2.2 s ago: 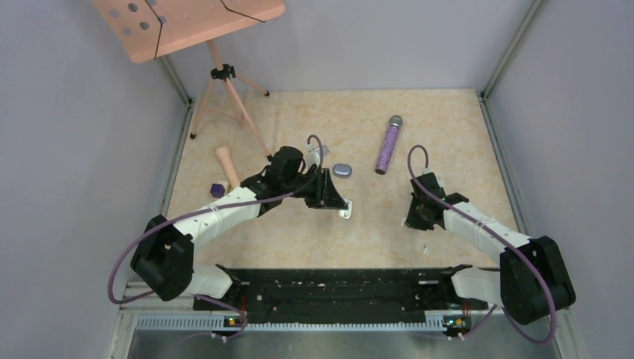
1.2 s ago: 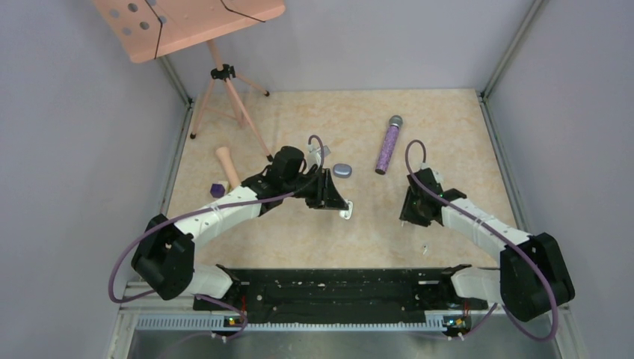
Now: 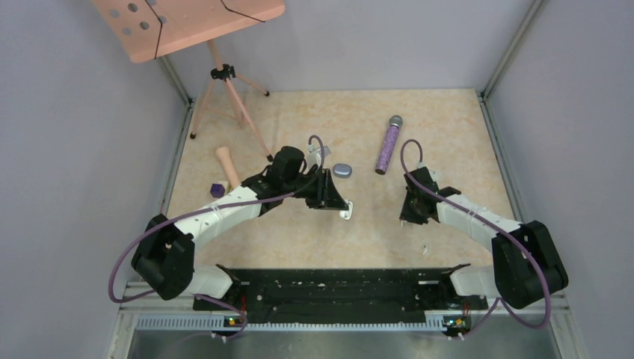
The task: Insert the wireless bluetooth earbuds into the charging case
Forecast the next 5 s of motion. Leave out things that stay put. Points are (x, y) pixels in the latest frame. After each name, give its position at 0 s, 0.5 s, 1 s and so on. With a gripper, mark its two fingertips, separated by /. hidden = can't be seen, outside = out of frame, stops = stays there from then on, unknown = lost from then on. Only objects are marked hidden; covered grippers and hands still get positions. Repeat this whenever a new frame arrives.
open white charging case: (346, 209) (348, 210) (351, 211) (354, 211) (356, 212) (358, 203) (358, 196) stops
white earbud: (403, 222) (399, 215) (393, 206) (387, 199) (382, 192) (377, 190) (384, 190) (384, 190) (374, 195) (377, 191) hidden
robot's left gripper: (344, 208)/(348, 207) (345, 208)/(349, 207) (351, 212)/(355, 211) (352, 209)/(356, 208) (354, 209)/(357, 208) (356, 201)/(360, 199) (356, 194)/(360, 192) stops
robot's right gripper: (403, 218)/(407, 219) (401, 215)/(405, 216) (392, 196)/(396, 197) (386, 195)/(389, 194) (382, 188)/(385, 186) (377, 185)/(379, 184) (388, 187)/(391, 188) (388, 186)/(391, 187) (374, 191)/(378, 192) (380, 184)/(383, 185) (404, 198)/(407, 201)

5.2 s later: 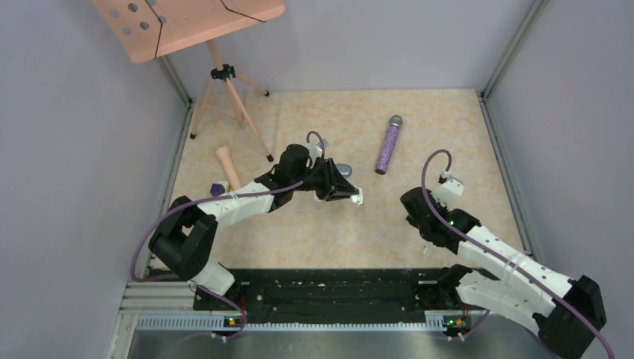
white earbud: (424, 248) (424, 248) (424, 248) (424, 248) (424, 248) hidden hidden hidden (394, 224) (393, 224) (389, 225)
robot's right gripper: (415, 211)/(418, 213) (397, 210)/(408, 214) (413, 218)/(421, 223) (419, 230)/(431, 239) (424, 245)/(431, 251) (422, 245)/(424, 247) (405, 234)/(407, 235) (389, 218)/(395, 221) (398, 221)/(401, 222) (396, 223)/(399, 224) (390, 223)/(394, 224)

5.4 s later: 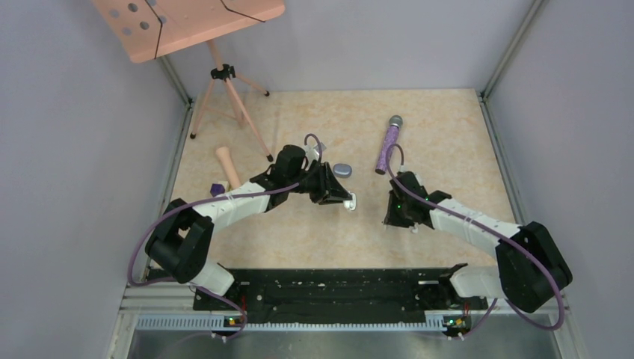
open white charging case: (350, 201) (350, 202) (350, 202) (350, 202) (353, 207) (348, 210) (345, 211) (344, 215) stops
white earbud: (385, 225) hidden hidden (383, 223) (373, 209) (367, 205) (362, 203) (354, 212) (346, 220) stops
robot's left gripper: (347, 199)/(351, 197) (347, 200)/(351, 197) (348, 200)/(351, 197) (348, 200)/(351, 198) (351, 203)/(355, 202) (343, 207)/(346, 205) (345, 208)/(347, 206) (342, 213)/(344, 210) stops
robot's right gripper: (385, 222)/(390, 223) (380, 216)/(386, 217) (382, 221)/(389, 222) (383, 219)/(384, 219) (375, 206)/(375, 206) (370, 200)/(371, 200) (364, 201)/(364, 201) (358, 212)/(358, 211) (348, 217)/(348, 216) stops

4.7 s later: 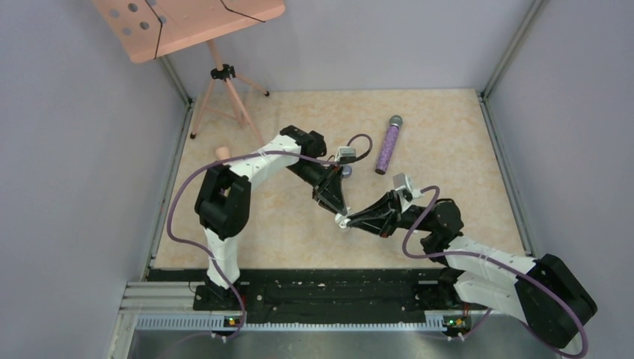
open white charging case: (343, 218) (343, 217) (344, 216) (344, 216) (344, 216) (344, 217) (345, 216) (347, 210) (347, 197) stops
white earbud: (345, 222) (344, 224) (344, 224) (343, 223) (343, 222) (344, 222) (345, 220) (347, 214) (346, 201) stops
robot's left gripper: (345, 216)/(346, 213) (346, 215)/(347, 212) (346, 215)/(346, 212) (346, 215)/(346, 212) (346, 215)/(346, 213) (345, 216)/(346, 213) (346, 215)/(346, 212) (347, 208)/(347, 205) (346, 194)/(346, 191) stops
robot's right gripper: (347, 220)/(347, 219) (345, 223)/(345, 222) (344, 221)/(343, 221) (343, 220)/(343, 219) (344, 221)/(344, 220) (346, 225)/(346, 216) (348, 226)/(349, 216) (354, 223)/(355, 214) (349, 215)/(350, 208) (346, 204)/(346, 203) (345, 201)/(345, 201)

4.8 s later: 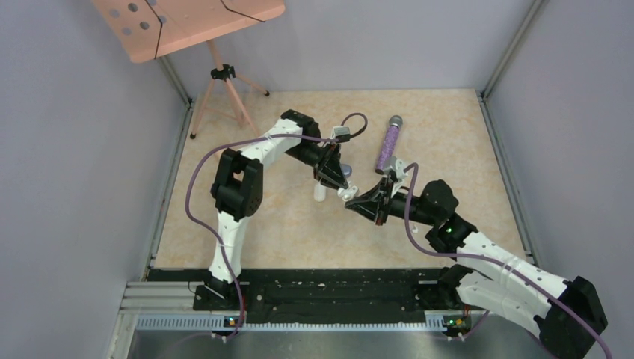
open white charging case: (348, 193) (348, 193) (347, 193) (347, 194) (350, 187) (352, 179) (350, 186) (351, 187) stops
white earbud: (347, 197) (347, 197) (347, 197) (347, 198) (350, 191) (351, 183) (349, 190) (350, 191) stops
robot's left gripper: (347, 190)/(347, 187) (347, 190)/(347, 187) (347, 190)/(347, 186) (347, 190)/(347, 186) (346, 190)/(347, 187) (353, 171)/(356, 169) (348, 183)/(351, 182) (349, 184)/(353, 183) (350, 184)/(353, 183) (350, 184)/(353, 183) (345, 187)/(348, 187)
robot's right gripper: (345, 203)/(345, 203) (346, 199)/(346, 199) (348, 196)/(348, 195) (350, 193)/(350, 193) (380, 181)/(387, 179) (418, 203)/(429, 207) (417, 223)/(426, 229) (412, 229)/(420, 233) (413, 231)/(419, 233) (414, 229)/(418, 231) (404, 220)/(408, 221)

